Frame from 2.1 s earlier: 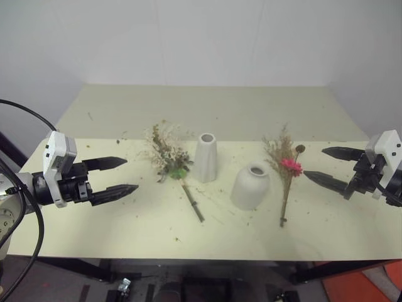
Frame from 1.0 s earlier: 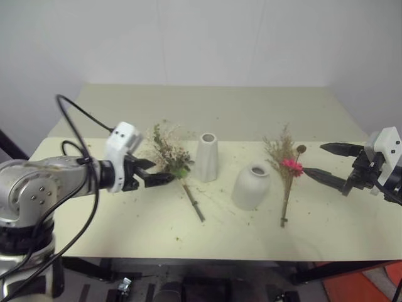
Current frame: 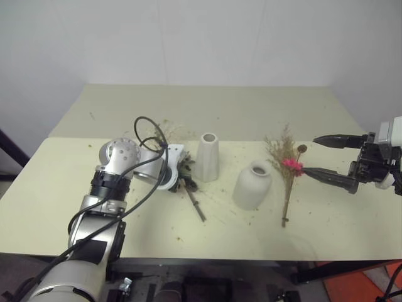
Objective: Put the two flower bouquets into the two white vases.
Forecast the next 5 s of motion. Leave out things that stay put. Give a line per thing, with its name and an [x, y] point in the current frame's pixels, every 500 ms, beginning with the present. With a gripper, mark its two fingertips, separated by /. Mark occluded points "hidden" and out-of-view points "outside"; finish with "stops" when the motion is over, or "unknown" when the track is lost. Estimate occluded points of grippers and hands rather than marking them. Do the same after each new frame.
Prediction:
white flower bouquet with green leaves: [171, 162] [168, 123] [164, 75] [160, 26] [216, 20] [217, 21] [219, 29] [221, 47] [221, 67] [217, 88] [204, 98]
left gripper: [176, 189]/[197, 189] [175, 156]/[191, 156] [172, 114]/[183, 115] [170, 71]/[175, 74] [224, 64]/[228, 67] [222, 65]/[227, 68] [222, 72]/[226, 74] [222, 90]/[226, 93] [213, 109]/[219, 114] [186, 122]/[202, 141] [177, 130]/[183, 158]
right gripper: [313, 140]/[301, 169] [312, 139]/[301, 168] [312, 139]/[302, 166] [312, 138]/[302, 165] [315, 143]/[305, 169] [320, 138]/[308, 164] [324, 135]/[312, 160] [325, 135]/[313, 161] [328, 136]/[315, 162] [325, 142]/[312, 168] [311, 161]/[300, 176]

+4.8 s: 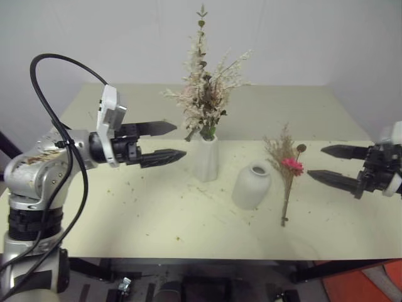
white flower bouquet with green leaves: [205, 98] [203, 97] [202, 96] [200, 96] [198, 97] [196, 97] [197, 97] [197, 97] [197, 97] [199, 97] [201, 97]
dried bouquet with pink flower: [286, 167] [286, 167] [286, 167] [302, 124] [318, 80] [312, 53] [279, 76] [259, 109] [251, 128] [248, 135] [249, 137]
left gripper: [177, 128]/[187, 153] [178, 134]/[178, 165] [176, 145]/[175, 176] [171, 145]/[170, 176] [166, 145]/[165, 176] [161, 145]/[160, 177] [161, 145]/[161, 177] [161, 145]/[160, 177] [161, 145]/[160, 177] [155, 147]/[156, 178] [149, 152]/[151, 181]
right gripper: [320, 150]/[307, 172] [298, 178]/[291, 182] [294, 191]/[274, 192] [298, 152]/[284, 153] [302, 113]/[293, 115] [289, 93]/[285, 94] [263, 119]/[259, 121] [259, 138]/[245, 151] [278, 156]/[264, 175] [303, 163]/[293, 185] [318, 162]/[308, 185]

